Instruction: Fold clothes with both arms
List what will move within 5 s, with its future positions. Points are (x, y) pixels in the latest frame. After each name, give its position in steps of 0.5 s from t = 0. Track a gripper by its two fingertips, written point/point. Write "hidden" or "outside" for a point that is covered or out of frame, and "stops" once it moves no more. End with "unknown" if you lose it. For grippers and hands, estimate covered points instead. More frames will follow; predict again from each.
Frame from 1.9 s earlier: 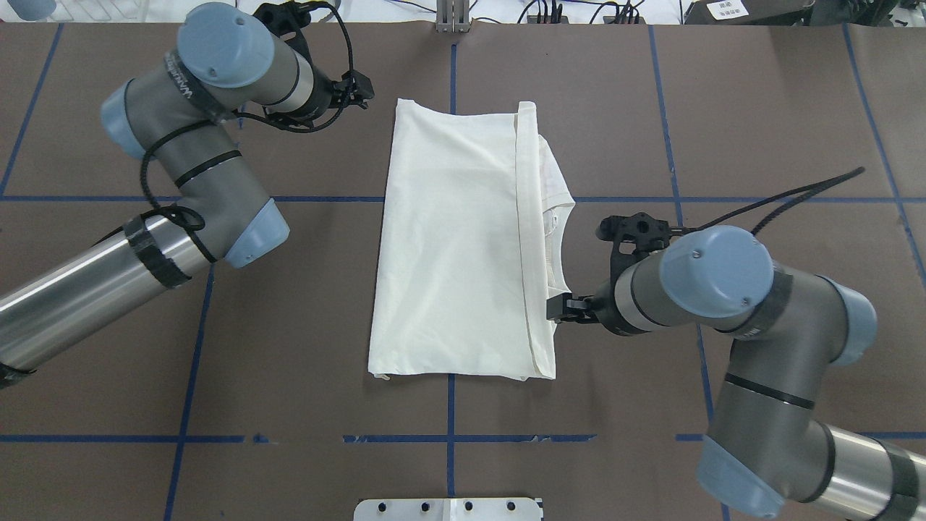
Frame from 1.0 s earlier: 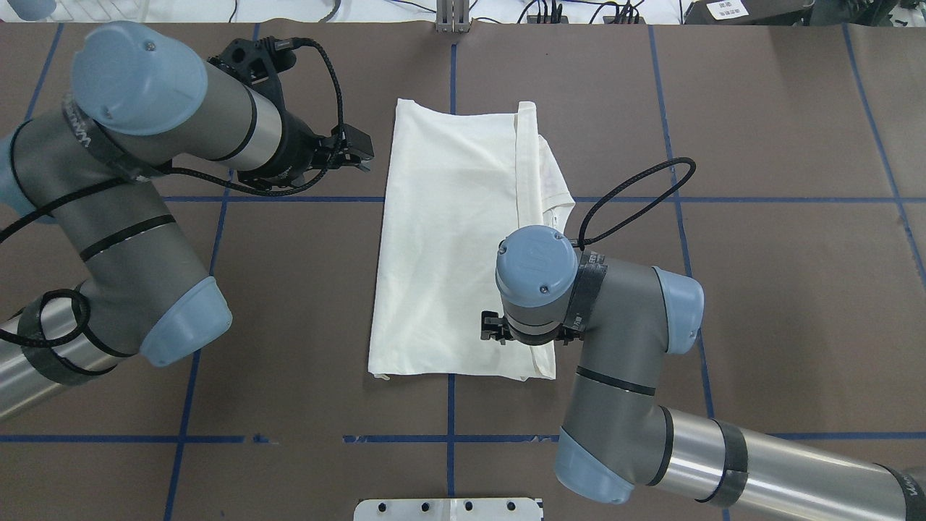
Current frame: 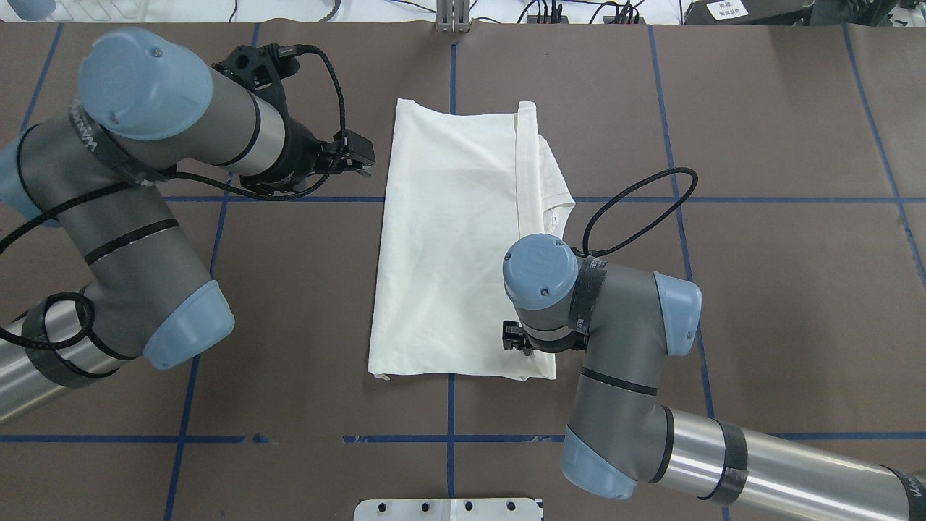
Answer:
robot's left gripper: (308, 186)/(367, 170) (310, 188)/(368, 171) (315, 197)/(373, 180) (323, 208)/(381, 191) (326, 208)/(384, 191) (332, 228)/(389, 207) (373, 345)/(423, 313) (358, 385)/(408, 354) (359, 378)/(404, 349) (374, 372)/(405, 352) (392, 363)/(395, 361)
robot's right gripper: (531, 350)/(586, 350) (540, 349)/(595, 349) (557, 348)/(614, 347) (577, 347)/(633, 345) (598, 317)/(655, 314) (565, 286)/(623, 285) (545, 280)/(605, 283) stops

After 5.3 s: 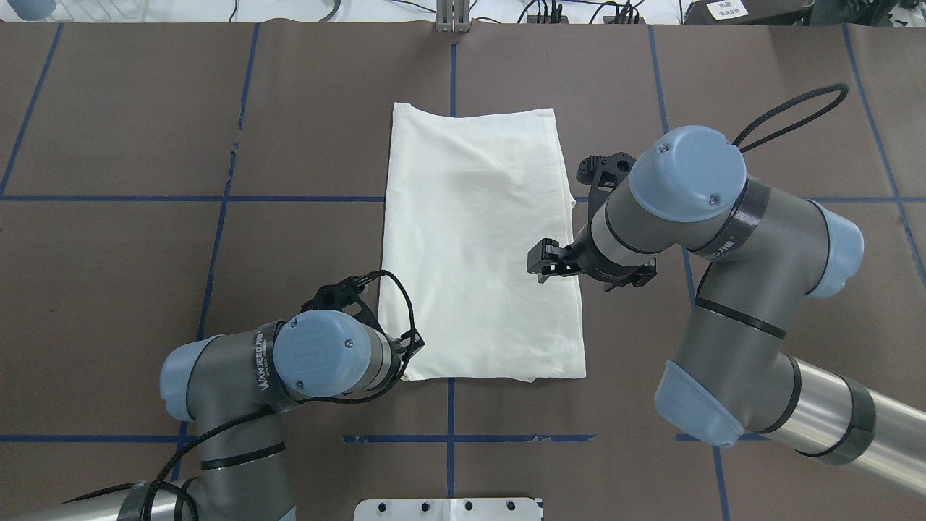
robot's left gripper: (393, 364)/(396, 362) (397, 365)/(400, 364) (399, 367)/(402, 365) (399, 366)/(403, 364) (400, 366)/(403, 365) (400, 365)/(403, 363) (399, 364)/(402, 363) (399, 364)/(402, 363) (400, 365)/(403, 363) (393, 387)/(397, 385) (391, 425)/(395, 424)
robot's right gripper: (542, 279)/(602, 286) (524, 313)/(579, 338) (520, 334)/(568, 368) (520, 345)/(566, 378) (533, 360)/(578, 393) (534, 364)/(579, 395) (536, 368)/(570, 392) (542, 368)/(556, 378) (540, 367)/(542, 368) (540, 397)/(542, 398) (537, 417)/(539, 418)

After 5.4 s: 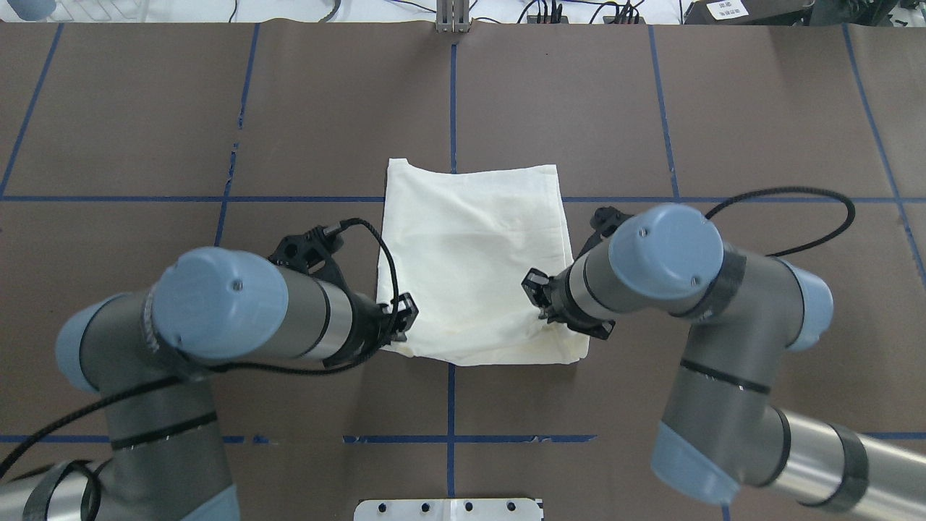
white garment: (479, 266) (478, 245) (477, 231) (476, 226) (477, 227) (479, 232) (479, 232) (479, 232) (477, 234) (471, 240) (470, 242)
robot's left gripper: (399, 336)/(402, 334) (411, 202)/(414, 200) (400, 163)/(411, 156) (372, 149)/(416, 124) (392, 204)/(431, 175) (398, 247)/(438, 214) (406, 251)/(446, 216) (415, 253)/(454, 219) (408, 268)/(447, 235) (399, 285)/(437, 254) (400, 292)/(438, 261)
robot's right gripper: (545, 315)/(547, 317) (541, 201)/(543, 202) (529, 176)/(535, 180) (538, 129)/(574, 153) (565, 102)/(611, 130) (569, 95)/(615, 124) (570, 96)/(616, 124) (570, 96)/(617, 124) (571, 94)/(618, 122) (572, 93)/(619, 121) (579, 95)/(626, 121)

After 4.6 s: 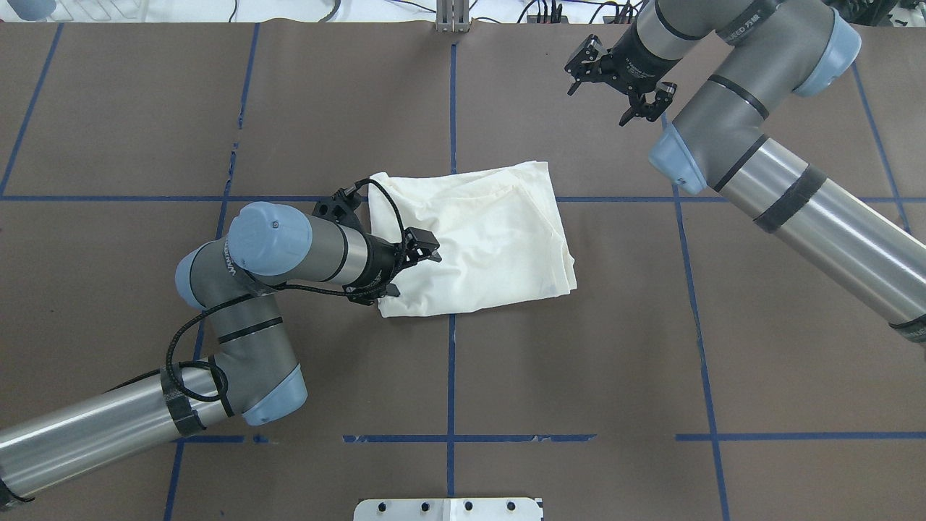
robot's left gripper: (399, 288)/(438, 257) (400, 292)/(438, 261) (375, 282)/(421, 252) (224, 190)/(282, 177) outside/(26, 135) outside outside outside outside outside outside
robot's right gripper: (573, 93)/(620, 121) (581, 95)/(628, 121) (628, 91)/(677, 116) (787, 133)/(841, 141) outside outside outside outside stops

